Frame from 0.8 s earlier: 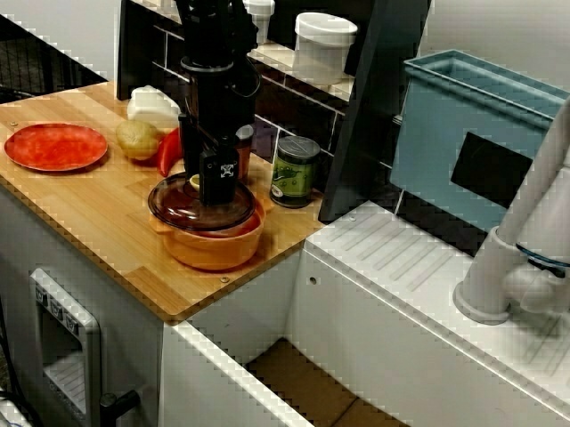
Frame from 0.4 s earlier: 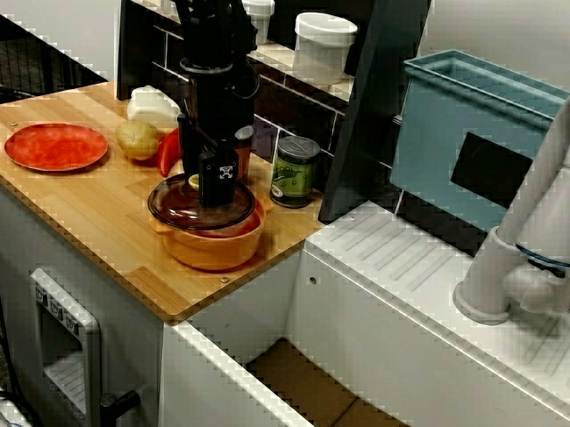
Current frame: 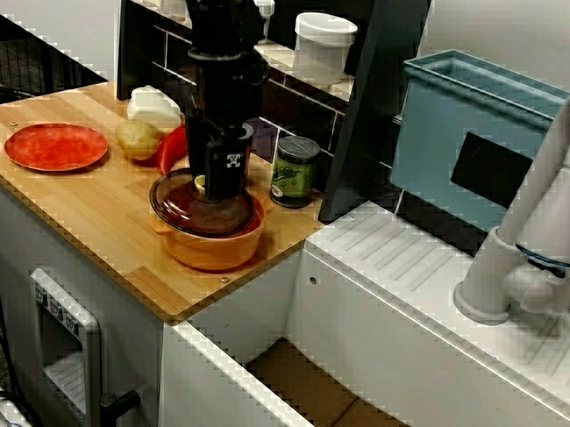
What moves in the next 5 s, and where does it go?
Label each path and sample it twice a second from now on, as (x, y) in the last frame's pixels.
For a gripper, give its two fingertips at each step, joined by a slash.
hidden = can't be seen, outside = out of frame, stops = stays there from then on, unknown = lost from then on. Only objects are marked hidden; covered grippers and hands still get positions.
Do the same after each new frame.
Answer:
black robot gripper: (223, 196)/(199, 175) (225, 179)/(200, 160) (199, 142)/(174, 124) (169, 132)/(141, 113) (139, 121)/(109, 103) (139, 121)/(109, 103) (134, 130)/(105, 110) (128, 148)/(104, 129) (140, 156)/(121, 154) (148, 158)/(131, 163) (151, 161)/(134, 167)

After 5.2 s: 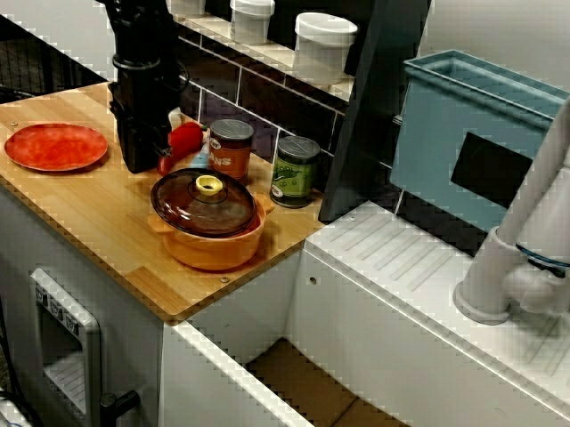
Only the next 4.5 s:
dark glass lid with yellow knob: (203, 203) (205, 203) (216, 208) (232, 213) (245, 216) (252, 218) stops
orange pot: (211, 229) (211, 229) (217, 230) (231, 234) (242, 238) (250, 239) stops
black robot gripper: (153, 165)/(135, 171) (174, 176)/(158, 181) (194, 182)/(177, 186) (197, 188)/(179, 193) (195, 197)/(176, 203) (190, 205)/(170, 206) (180, 189)/(156, 179) (185, 171)/(161, 163) (199, 175)/(182, 181) (205, 200)/(187, 205)

